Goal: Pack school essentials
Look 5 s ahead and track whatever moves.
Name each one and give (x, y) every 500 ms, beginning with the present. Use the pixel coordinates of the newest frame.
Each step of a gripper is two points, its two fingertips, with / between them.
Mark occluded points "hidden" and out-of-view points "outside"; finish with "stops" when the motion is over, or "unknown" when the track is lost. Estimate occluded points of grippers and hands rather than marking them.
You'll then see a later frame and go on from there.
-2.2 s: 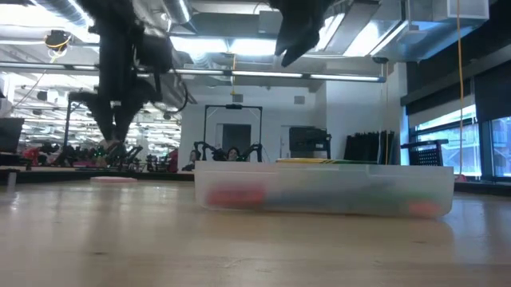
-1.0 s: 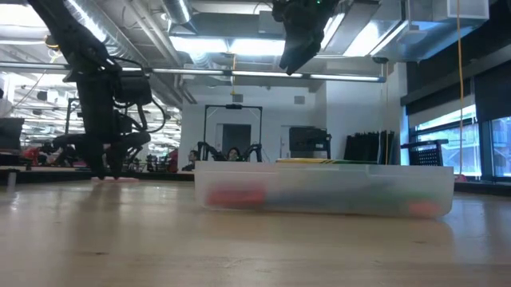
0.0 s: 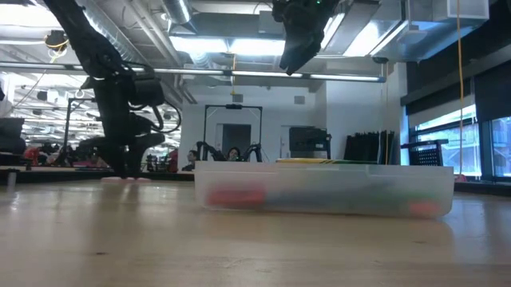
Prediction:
pink sticky note pad: (125, 180) (139, 182) (146, 184) (150, 186) stops
robot's left gripper: (122, 181)/(133, 181) (135, 182)/(146, 180) (141, 185)/(153, 181) (155, 151)/(162, 149) (150, 147)/(156, 146) (150, 147)/(156, 146) (147, 148)/(157, 145) (143, 164)/(159, 161) (141, 175)/(155, 174) (142, 176)/(156, 176) (142, 185)/(156, 187)
robot's right gripper: (283, 69)/(289, 75) (283, 69)/(289, 75) (283, 69)/(290, 75) (285, 63)/(288, 75) (292, 41)/(285, 68) (292, 41)/(285, 68) (292, 41)/(285, 68) (292, 41)/(285, 68) (288, 40)/(282, 66) (285, 39)/(279, 65) (284, 38)/(278, 64)

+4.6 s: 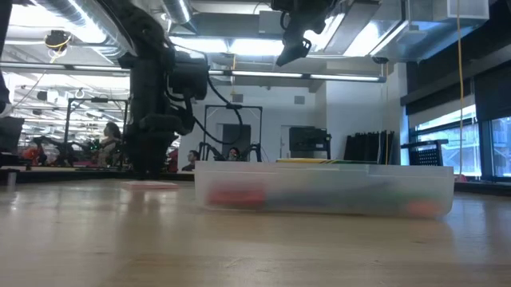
pink sticky note pad: (150, 186) (150, 184) (151, 182) (153, 164) (157, 134) (174, 102) (210, 66) (239, 65) (243, 111) (242, 138) (242, 145)
robot's left gripper: (141, 179)/(155, 179) (142, 185)/(156, 187) (142, 185)/(154, 189) (144, 185)/(153, 188) (151, 158)/(157, 154) (173, 116)/(172, 103) (218, 75)/(221, 53) (247, 88)/(251, 63) (252, 136)/(252, 120) (249, 164)/(245, 159) (250, 164)/(245, 159)
robot's right gripper: (285, 39)/(279, 65) (284, 38)/(278, 64) (280, 37)/(275, 62) (280, 37)/(274, 62) (280, 36)/(274, 62) (276, 35)/(271, 60) (373, 47)/(361, 83) (456, 102)/(434, 135) (459, 107)/(436, 142) (441, 110)/(418, 146) (407, 111)/(387, 148)

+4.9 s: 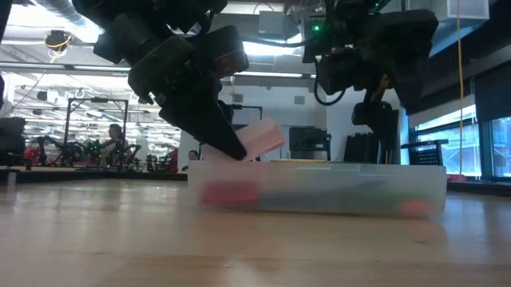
pink sticky note pad: (242, 145) (241, 146) (241, 151) (241, 173) (239, 178) (239, 178) (239, 178) (238, 178) stops
robot's left gripper: (250, 164)/(245, 159) (250, 164)/(245, 159) (249, 165)/(243, 160) (249, 167)/(243, 158) (244, 131)/(238, 110) (226, 122)/(231, 101) (207, 155)/(218, 142) (194, 177)/(215, 166) (193, 182)/(216, 171) stops
robot's right gripper: (413, 111)/(393, 148) (384, 110)/(366, 147) (367, 108)/(350, 145) (367, 108)/(350, 145) (364, 108)/(347, 145) (357, 107)/(341, 144) (362, 104)/(349, 132) (349, 125)/(353, 129) (364, 176)/(371, 178) (357, 194)/(364, 193) (347, 184)/(351, 187)

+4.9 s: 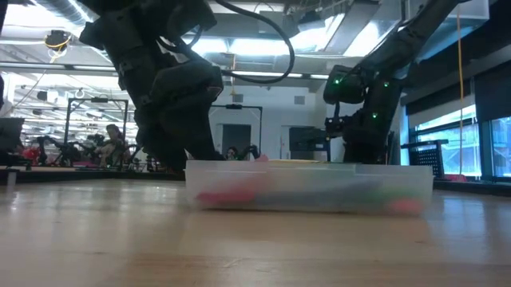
pink sticky note pad: (236, 179) (229, 179) (224, 179) (224, 179) (224, 179) (224, 179) (215, 178) (212, 178) (218, 178) (223, 179) (230, 175)
clear pencil box with orange lid: (309, 187) (302, 187) (296, 187) (296, 187) (296, 187) (296, 187) (288, 187) (284, 185) (287, 182) (289, 179) (287, 159)
robot's left gripper: (192, 182)/(214, 172) (188, 184)/(210, 176) (188, 184)/(210, 176) (188, 184)/(209, 176) (188, 184)/(210, 176) (189, 183)/(210, 175) (189, 183)/(211, 175) (189, 183)/(211, 175) (188, 183)/(210, 175) (187, 198)/(209, 193) (185, 199)/(207, 196)
robot's right gripper: (349, 190)/(354, 190) (338, 160)/(339, 167) (323, 165)/(325, 168) (317, 173)/(321, 175) (313, 171)/(317, 173) (315, 179)/(316, 178) (315, 178)/(315, 178) (306, 168)/(306, 168) (304, 151)/(304, 151) (304, 151)/(304, 151) (301, 121)/(301, 121)

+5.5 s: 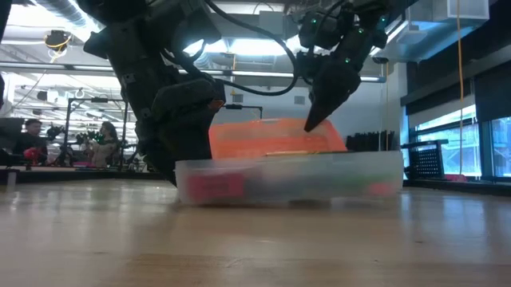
pink sticky note pad: (227, 178) (227, 179) (227, 180) (222, 181) (217, 181) (211, 182) (206, 182) (200, 183) (193, 183) (186, 183) (184, 183)
clear pencil box with orange lid: (287, 166) (288, 175) (288, 185) (287, 186) (286, 186) (285, 182) (285, 177) (283, 169) (282, 157) (280, 146) (276, 161)
robot's left gripper: (184, 200)/(205, 197) (184, 200)/(205, 197) (185, 200)/(206, 197) (186, 200)/(207, 196) (187, 199)/(208, 196) (188, 199)/(207, 196) (187, 200)/(207, 196) (196, 177)/(207, 173) (185, 147)/(194, 135) (181, 80)/(193, 51) (182, 64)/(196, 22)
robot's right gripper: (307, 130)/(306, 130) (311, 132)/(311, 134) (333, 165)/(336, 167) (328, 189)/(330, 190) (322, 182)/(323, 187) (321, 173)/(320, 180) (321, 150)/(317, 161) (320, 144)/(315, 155) (305, 116)/(298, 128) (308, 102)/(298, 116) (307, 82)/(292, 96)

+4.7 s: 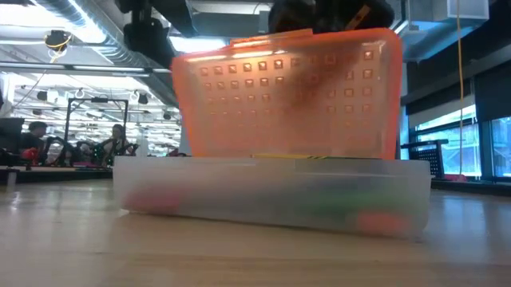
pink sticky note pad: (184, 183) (184, 183) (184, 183) (184, 183) (175, 185) (190, 184) (211, 182) (219, 180) stops
clear pencil box with orange lid: (279, 141) (274, 174) (274, 174) (274, 174) (271, 175) (272, 175) (271, 174) (266, 173) stops
robot's left gripper: (179, 72)/(193, 40) (184, 59)/(194, 14) (185, 56)/(181, 10) (196, 93)/(187, 82) (185, 128)/(184, 128) (191, 148)/(191, 148) (210, 157)/(210, 157) (215, 149)/(215, 149) (203, 77)/(203, 77) (160, 19)/(160, 19) (116, 4)/(116, 4)
robot's right gripper: (307, 89)/(294, 104) (313, 82)/(301, 95) (316, 83)/(312, 99) (314, 70)/(314, 71) (315, 142)/(315, 142) (320, 167)/(320, 167) (310, 170)/(310, 170) (299, 153)/(299, 153) (304, 65)/(304, 65) (348, 21)/(348, 21) (384, 17)/(384, 17)

